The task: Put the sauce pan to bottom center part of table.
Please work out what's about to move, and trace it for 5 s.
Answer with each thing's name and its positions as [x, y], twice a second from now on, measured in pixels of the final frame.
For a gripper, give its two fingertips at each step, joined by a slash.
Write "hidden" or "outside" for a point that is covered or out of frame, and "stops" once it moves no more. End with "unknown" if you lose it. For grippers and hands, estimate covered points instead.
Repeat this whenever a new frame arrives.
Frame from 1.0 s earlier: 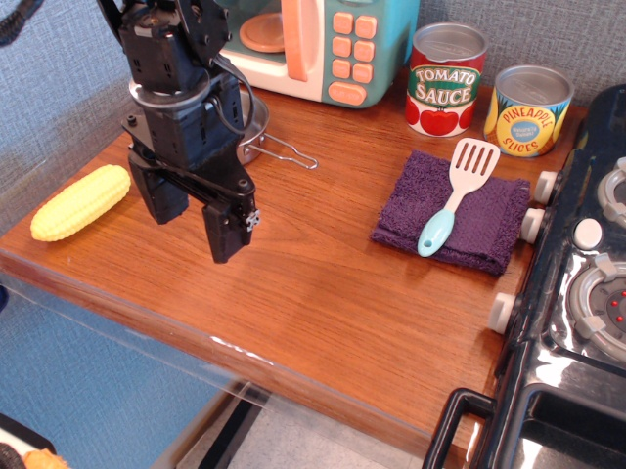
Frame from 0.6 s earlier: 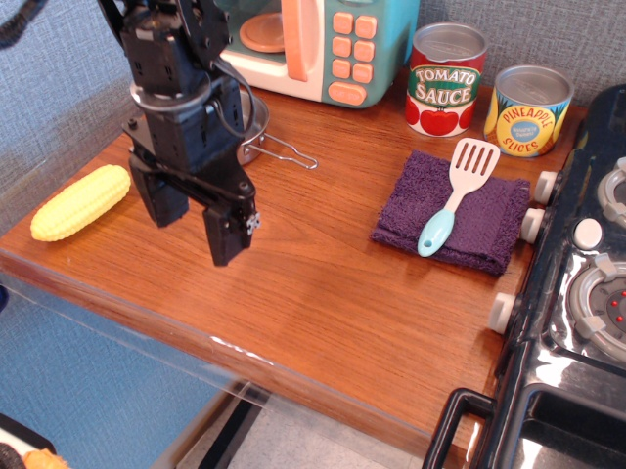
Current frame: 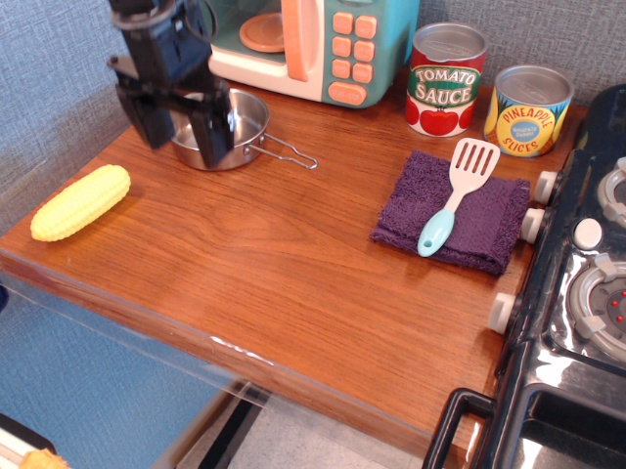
silver sauce pan: [221, 131] [221, 131] [221, 131] [218, 128] [227, 124] [236, 91] [237, 132] [235, 215] [246, 265] [245, 274] [245, 279]
black robot gripper: [158, 146]/[215, 163] [134, 97]/[191, 110] [150, 120]/[204, 130] [158, 132]/[191, 136] [167, 133]/[182, 132] [168, 97]/[184, 96] [164, 139]/[180, 140] [162, 212]/[177, 217] [170, 254]/[186, 260] [160, 256]/[197, 268] [154, 257]/[203, 273]

